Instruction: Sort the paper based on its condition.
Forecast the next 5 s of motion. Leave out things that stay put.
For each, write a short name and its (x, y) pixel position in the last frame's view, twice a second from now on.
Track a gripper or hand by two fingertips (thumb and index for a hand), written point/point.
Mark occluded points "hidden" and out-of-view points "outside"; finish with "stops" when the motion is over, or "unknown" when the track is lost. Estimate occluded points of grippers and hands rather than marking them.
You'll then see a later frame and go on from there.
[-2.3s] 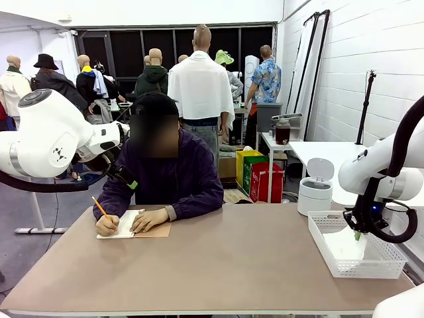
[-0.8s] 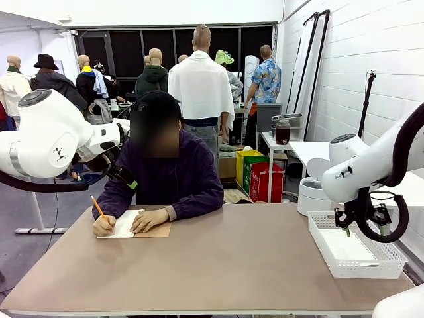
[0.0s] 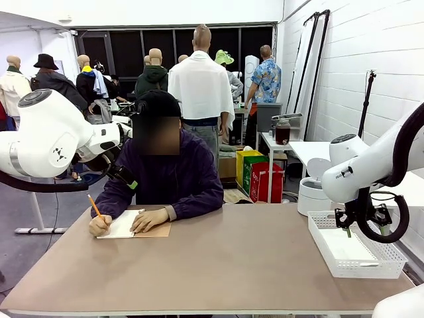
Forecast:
orange pencil: (99, 213) (96, 213) (94, 213) (93, 212) (112, 215) (142, 219) (173, 224) (184, 227) stops
hand on the left: (109, 225)/(107, 229) (106, 225)/(104, 229) (104, 225)/(101, 229) (102, 225)/(100, 229) (108, 225)/(104, 230) (117, 225)/(112, 231) (126, 226)/(120, 232) (131, 228)/(126, 234) (131, 227)/(127, 232) (132, 226)/(128, 232) (134, 225)/(129, 232)
hand on the right: (137, 217)/(131, 230) (137, 217)/(131, 230) (137, 217)/(131, 230) (137, 217)/(131, 230) (146, 217)/(142, 228) (161, 217)/(159, 225) (176, 217)/(176, 223) (184, 217)/(182, 224) (184, 217)/(182, 225) (163, 218)/(160, 227) (147, 220)/(143, 230)
robot's right gripper: (383, 235)/(352, 237) (375, 221)/(344, 221) (347, 186)/(319, 187) (319, 180)/(297, 185) (295, 186)/(277, 193) (291, 190)/(275, 196) stops

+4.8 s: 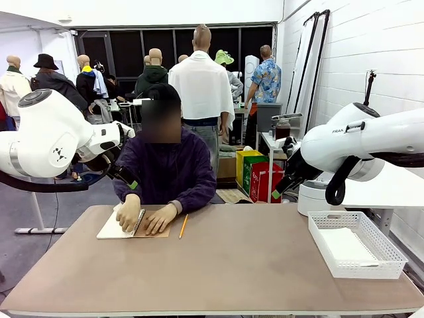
white notebook sheet: (123, 221) (124, 219) (126, 216) (132, 208) (139, 200) (146, 193) (151, 182) (146, 195) (148, 193) (150, 192) (152, 189)
hand on the left: (133, 225)/(129, 232) (136, 225)/(129, 233) (140, 223)/(131, 232) (152, 213)/(145, 221) (159, 199)/(156, 207) (166, 186)/(166, 193) (158, 167)/(154, 173) (132, 189)/(136, 194) (132, 195)/(134, 200) (136, 196)/(138, 202) (143, 193)/(147, 198)
hand on the right: (147, 219)/(144, 229) (147, 220)/(143, 230) (147, 221)/(142, 231) (149, 222)/(144, 231) (149, 222)/(144, 231) (150, 222)/(144, 231) (149, 217)/(146, 226) (163, 198)/(158, 203) (165, 197)/(160, 202) (167, 195)/(161, 201) (168, 193)/(162, 199)

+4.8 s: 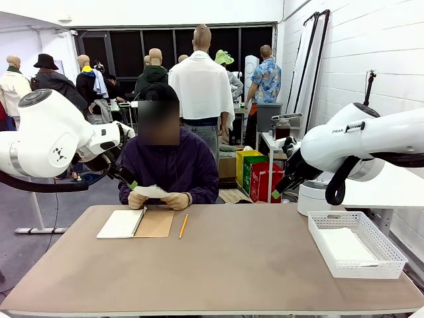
white notebook sheet: (150, 192) (154, 185) (186, 190) (211, 197) (213, 198) (214, 199) (215, 199) stops
hand on the left: (142, 193)/(146, 198) (145, 193)/(148, 197) (148, 192)/(151, 198) (148, 192)/(152, 198) (148, 191)/(152, 198) (150, 191)/(153, 198) (151, 191)/(154, 198) stops
hand on the right: (167, 194)/(161, 199) (169, 191)/(164, 197) (191, 192)/(186, 200) (207, 195)/(203, 205) (208, 197)/(204, 208) stops
robot's right gripper: (291, 189)/(274, 196) (291, 189)/(274, 196) (291, 189)/(274, 196) (291, 189)/(274, 196) (290, 189)/(271, 188) (287, 195)/(268, 184) (288, 196)/(269, 184) (273, 194)/(258, 177) (259, 199)/(249, 179) (244, 205)/(235, 184) (235, 203)/(227, 182)

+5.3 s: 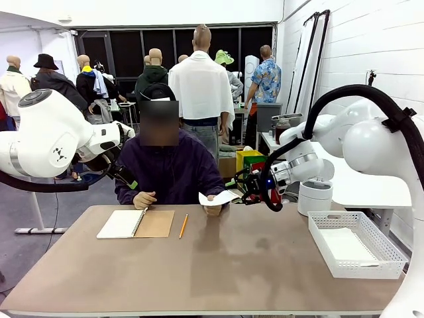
white notebook sheet: (219, 199) (218, 199) (216, 202) (242, 201) (275, 202) (296, 204) (300, 203) (316, 206) (332, 212) (337, 220) (338, 229)
orange pencil: (184, 226) (184, 226) (184, 226) (182, 225) (162, 213) (128, 200) (118, 211) (114, 215) (114, 215) (112, 214) (109, 215)
hand on the left: (155, 193)/(156, 199) (155, 193)/(156, 199) (155, 193)/(156, 199) (155, 192)/(156, 198) (147, 193)/(146, 199) (133, 200)/(131, 207) (128, 217)/(127, 222) (126, 223)/(126, 228) (125, 224)/(125, 229) (124, 223)/(123, 229) (121, 224)/(120, 230)
hand on the right: (210, 197)/(205, 208) (209, 197)/(205, 208) (207, 196)/(206, 210) (192, 206)/(191, 216) (167, 205)/(166, 213) (144, 196)/(143, 206) (140, 211)/(135, 222) (138, 217)/(132, 229) stops
robot's right gripper: (231, 201)/(226, 186) (229, 196)/(227, 193) (227, 193)/(227, 193) (240, 186)/(240, 186) (285, 185)/(285, 185) (297, 189)/(297, 189) (297, 188)/(297, 188) (323, 189)/(323, 189) (340, 200)/(340, 200) (345, 206)/(345, 206) (343, 216)/(342, 216)

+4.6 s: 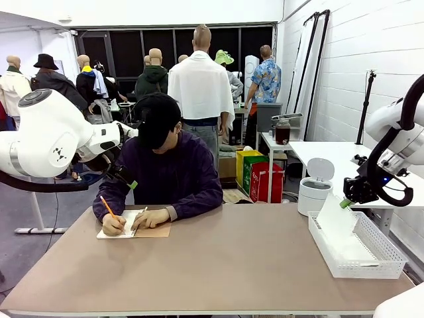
white notebook sheet: (337, 221) (339, 231) (342, 240) (344, 242) stops
orange pencil: (112, 214) (109, 215) (107, 214) (107, 214) (107, 213) (103, 214) (99, 215) stops
hand on the left: (124, 223)/(123, 229) (121, 225)/(120, 230) (119, 224)/(118, 229) (118, 224)/(117, 229) (117, 224)/(116, 229) (114, 224)/(112, 229) (110, 225)/(109, 229) (111, 225)/(110, 229) (109, 225)/(107, 229) stops
robot's right gripper: (343, 208)/(343, 208) (344, 218)/(344, 218) (347, 231)/(347, 231) (358, 240)/(347, 237) (369, 241)/(342, 235) (370, 238)/(341, 231) (370, 238)/(341, 232) (368, 235)/(339, 229) (344, 208)/(318, 208) (320, 204)/(302, 211) (320, 205)/(301, 212)

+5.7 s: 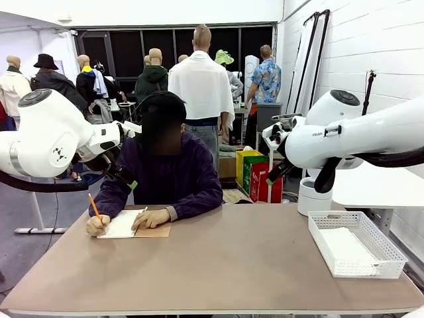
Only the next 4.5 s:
orange pencil: (97, 213) (97, 212) (94, 212) (93, 213) (92, 213) (113, 208) (147, 206) (170, 223) (180, 222) (182, 221)
hand on the left: (106, 224)/(103, 229) (105, 224)/(102, 229) (103, 224)/(100, 229) (102, 225)/(99, 229) (101, 225)/(98, 229) (119, 214)/(116, 218) (141, 203)/(138, 207) (129, 220)/(126, 227) (129, 225)/(124, 232) (132, 226)/(125, 234)
hand on the right: (138, 217)/(132, 229) (138, 217)/(132, 229) (138, 217)/(132, 229) (138, 217)/(132, 229) (138, 217)/(132, 229) (142, 208)/(139, 217) (151, 200)/(152, 205) (167, 212)/(166, 219) (167, 211)/(165, 217) (153, 217)/(148, 224)
robot's right gripper: (284, 172)/(268, 183) (272, 176)/(259, 189) stops

